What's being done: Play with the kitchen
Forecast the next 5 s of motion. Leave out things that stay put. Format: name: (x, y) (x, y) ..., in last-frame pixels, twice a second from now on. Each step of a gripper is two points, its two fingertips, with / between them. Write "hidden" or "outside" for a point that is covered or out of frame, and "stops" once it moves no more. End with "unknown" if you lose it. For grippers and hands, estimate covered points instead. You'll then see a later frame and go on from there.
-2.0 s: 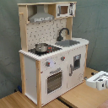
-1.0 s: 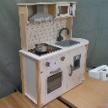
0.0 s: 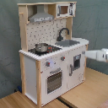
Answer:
gripper: (83, 53)/(89, 52) (82, 44)/(89, 44) (80, 36)/(86, 38) (76, 34)/(82, 36) (72, 33)/(78, 36) (67, 33)/(74, 37) (62, 35)/(69, 39) (60, 37)/(67, 42) (58, 37)/(66, 43) (57, 36)/(64, 43) (55, 36)/(62, 43)

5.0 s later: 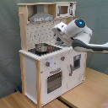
gripper: (55, 36)/(62, 43) (53, 37)/(60, 44) (50, 38)/(58, 45) (49, 39)/(56, 45) (48, 38)/(56, 44) (48, 41)/(55, 46) (46, 42)/(54, 47) (45, 42)/(52, 46) (43, 42)/(51, 47) (41, 43)/(50, 47) (42, 43)/(51, 46)

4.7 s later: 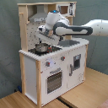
small silver pot: (42, 48) (42, 48) (42, 48) (42, 48) (42, 44) (46, 41) (51, 40) (56, 40) (60, 42) (62, 43) (64, 44)
gripper: (41, 43)/(49, 47) (43, 43)/(52, 47) (45, 48)/(52, 50) (49, 49)/(49, 49) (49, 46)/(49, 46) (53, 42)/(53, 42) (58, 39)/(58, 39) (62, 40)/(62, 40) (65, 42)/(65, 42) (68, 43)/(68, 43) (70, 43)/(70, 43)

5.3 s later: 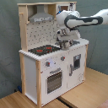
small silver pot: (65, 45) (67, 45) (68, 45) (69, 44) (70, 42) (71, 39) (71, 39) (71, 40) (69, 42) (67, 43) (66, 44)
gripper: (71, 44)/(71, 44) (73, 45)/(73, 45) (74, 45)/(74, 45) (75, 43)/(75, 43) (75, 42)/(75, 42) (76, 39)/(76, 39) (76, 40)/(76, 40) (75, 41)/(75, 41) (74, 43)/(74, 43) (72, 45)/(72, 45) (70, 46)/(70, 46)

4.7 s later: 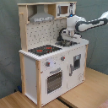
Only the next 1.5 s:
gripper: (71, 45)/(71, 45) (69, 46)/(69, 46) (66, 45)/(72, 48) (64, 45)/(70, 47)

